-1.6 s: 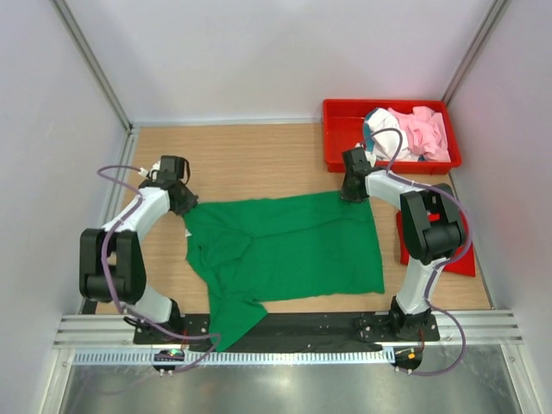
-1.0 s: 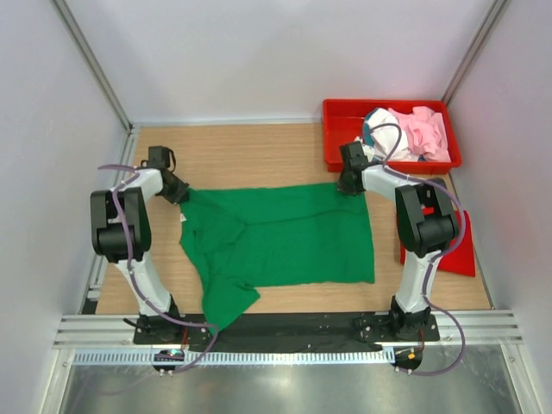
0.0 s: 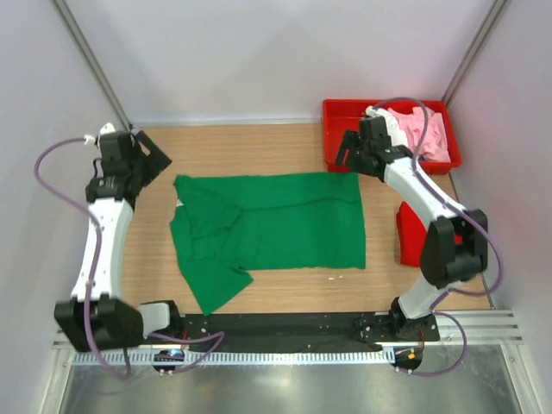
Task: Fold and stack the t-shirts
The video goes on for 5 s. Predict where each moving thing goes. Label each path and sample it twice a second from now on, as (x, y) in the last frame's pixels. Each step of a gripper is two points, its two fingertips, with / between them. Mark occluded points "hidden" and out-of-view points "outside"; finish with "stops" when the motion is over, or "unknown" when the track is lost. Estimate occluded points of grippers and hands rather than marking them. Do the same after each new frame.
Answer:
robot's left gripper: (147, 178)/(167, 158) (177, 270)/(194, 250) (193, 297)/(210, 279) (197, 308)/(212, 293) (202, 306)/(206, 302) (198, 307)/(206, 300) (201, 309)/(202, 308) (201, 306)/(201, 306) (200, 304)/(200, 304) (202, 283)/(202, 283) (201, 259)/(201, 259)
robot's right gripper: (336, 163)/(357, 169) (349, 227)/(377, 238) (349, 233)/(376, 247) (347, 237)/(374, 250) (348, 237)/(375, 250) (349, 237)/(375, 250) (350, 237)/(376, 251) (356, 258)/(375, 270) (357, 261)/(368, 269) (363, 264)/(363, 264) (362, 249)/(362, 249)

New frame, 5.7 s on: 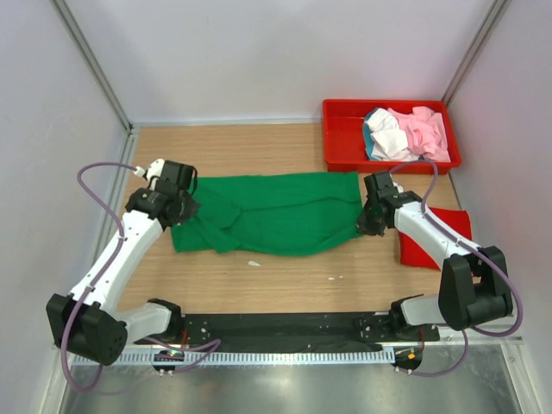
robot's left gripper: (190, 212)/(190, 211) (194, 198)/(194, 198) (186, 198)/(186, 198) (186, 190)/(186, 190) (189, 190)/(189, 190) (187, 189)/(187, 189) (189, 185)/(189, 185) (189, 176)/(189, 176) (192, 177)/(193, 177) stops
robot's right gripper: (360, 231)/(360, 231) (366, 236)/(366, 236) (369, 243)/(369, 243) (362, 220)/(362, 221) (359, 217)/(359, 217) (357, 206)/(357, 206) (359, 205)/(359, 205) (358, 201)/(358, 201) (357, 203)/(357, 204) (358, 202)/(358, 202) (357, 195)/(357, 195)

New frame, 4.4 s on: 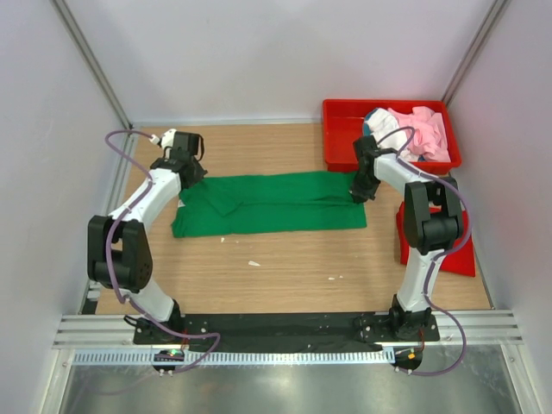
robot's left gripper: (195, 177)/(195, 177) (194, 177)/(194, 177) (192, 175)/(192, 175) (197, 176)/(197, 176) (202, 171)/(202, 171) (190, 170)/(214, 156) (197, 199)/(219, 180) (216, 206)/(233, 185) stops
robot's right gripper: (358, 202)/(358, 202) (357, 196)/(357, 196) (357, 193)/(357, 193) (356, 193)/(356, 193) (356, 193)/(356, 193) (348, 190)/(366, 197) (352, 175)/(381, 184) (349, 188)/(377, 197) stops

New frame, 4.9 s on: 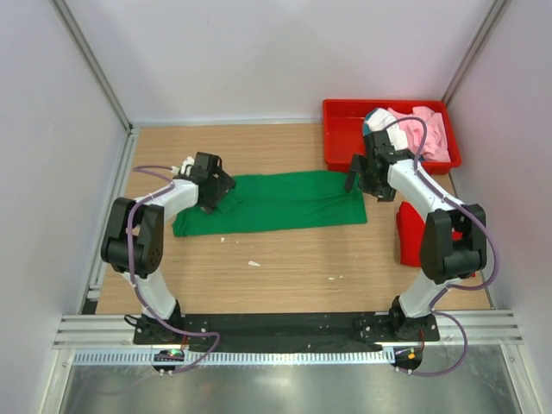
robot's left gripper: (217, 206)/(232, 187) (224, 191)/(235, 176) (228, 159)/(242, 141) (209, 185)/(224, 166) (218, 196)/(225, 187) (226, 177)/(226, 177) (213, 170)/(228, 155) (174, 182)/(187, 166) (189, 181)/(199, 170) (193, 181)/(203, 170) (193, 179)/(205, 166)
robot's right gripper: (350, 192)/(378, 200) (350, 192)/(378, 200) (350, 192)/(378, 200) (349, 190)/(377, 198) (349, 191)/(377, 199) (348, 191)/(376, 199) (337, 175)/(366, 180) (238, 191)/(254, 181) (230, 199)/(242, 189) (236, 190)/(237, 190) (243, 185)/(254, 179)

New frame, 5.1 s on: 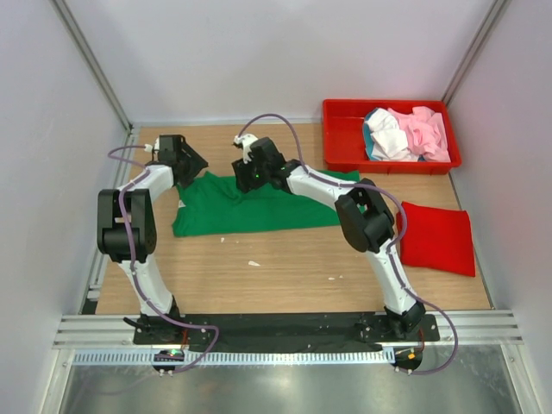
robot's left gripper: (194, 179)/(206, 165) (196, 180)/(209, 166) (197, 182)/(210, 169) (196, 180)/(209, 167) (191, 183)/(206, 171) (202, 164)/(219, 153) (209, 169)/(220, 164) (212, 166)/(212, 166) (208, 171)/(209, 171) (214, 197)/(214, 197) (199, 189)/(199, 189)
robot's right gripper: (237, 187)/(248, 180) (234, 193)/(236, 192) (241, 178)/(241, 178) (247, 182)/(252, 180) (251, 181)/(267, 176) (266, 187)/(284, 182) (275, 192)/(293, 188) (277, 191)/(295, 187) (281, 192)/(299, 188) (284, 193)/(303, 189) (286, 191)/(305, 188)

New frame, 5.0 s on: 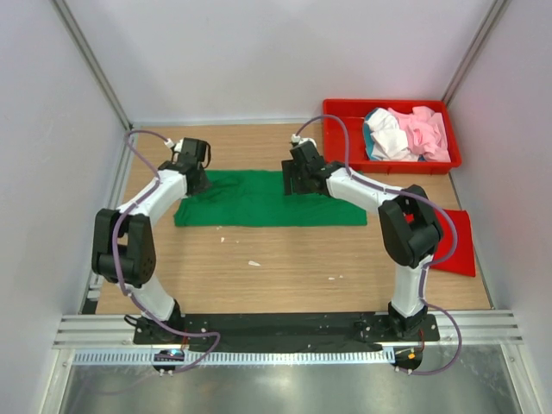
green t-shirt: (271, 198) (271, 198) (271, 198) (271, 198) (269, 197) (264, 197) (252, 202) (260, 209) stops
robot's left gripper: (200, 190)/(200, 190) (197, 209)/(197, 209) (185, 214)/(202, 208) (205, 203)/(224, 185) (218, 209)/(232, 188) (199, 199)/(214, 180) (201, 173)/(220, 163) (224, 161)/(245, 157) (211, 136)/(235, 126) (220, 201)/(243, 191) (225, 217)/(246, 205)
robot's right gripper: (286, 190)/(305, 188) (286, 191)/(305, 189) (284, 194)/(303, 191) (301, 185)/(320, 185) (324, 194)/(343, 194) (312, 208)/(330, 209) (271, 245)/(289, 245) (257, 269)/(275, 264) (266, 246)/(281, 239) (284, 266)/(294, 261) (279, 267)/(288, 262)

